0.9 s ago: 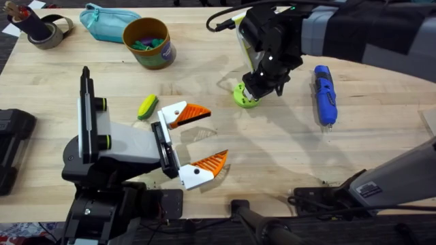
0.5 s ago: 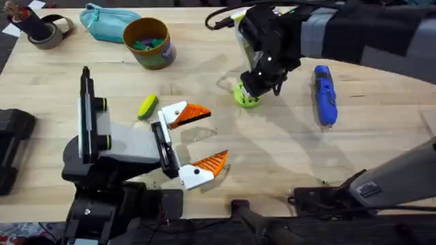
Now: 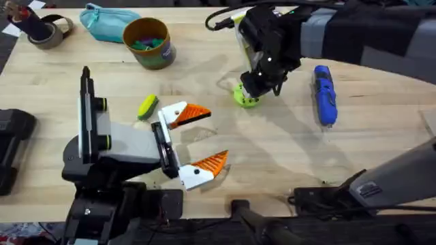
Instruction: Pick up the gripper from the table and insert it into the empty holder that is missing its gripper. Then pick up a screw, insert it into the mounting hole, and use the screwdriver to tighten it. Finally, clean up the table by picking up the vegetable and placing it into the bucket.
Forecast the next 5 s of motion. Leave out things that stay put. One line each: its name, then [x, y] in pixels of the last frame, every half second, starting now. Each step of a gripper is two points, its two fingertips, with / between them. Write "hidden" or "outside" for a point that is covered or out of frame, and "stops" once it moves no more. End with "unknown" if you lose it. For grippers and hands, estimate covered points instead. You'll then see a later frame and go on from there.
robot's right gripper: [253, 95]/[253, 95] [253, 96]/[253, 96] [257, 90]/[257, 90] [262, 93]/[262, 93] [256, 96]/[266, 92] [252, 105]/[280, 90] [252, 115]/[279, 101] [248, 114]/[274, 101] [249, 106]/[270, 96] [251, 102]/[264, 97] [251, 102]/[261, 97]

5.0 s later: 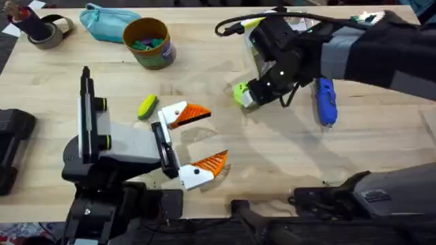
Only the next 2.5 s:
robot's right gripper: [251, 102]/[261, 97] [252, 102]/[260, 98] [253, 102]/[260, 99] [256, 100]/[256, 100] [256, 100]/[256, 100] [255, 93]/[255, 93]

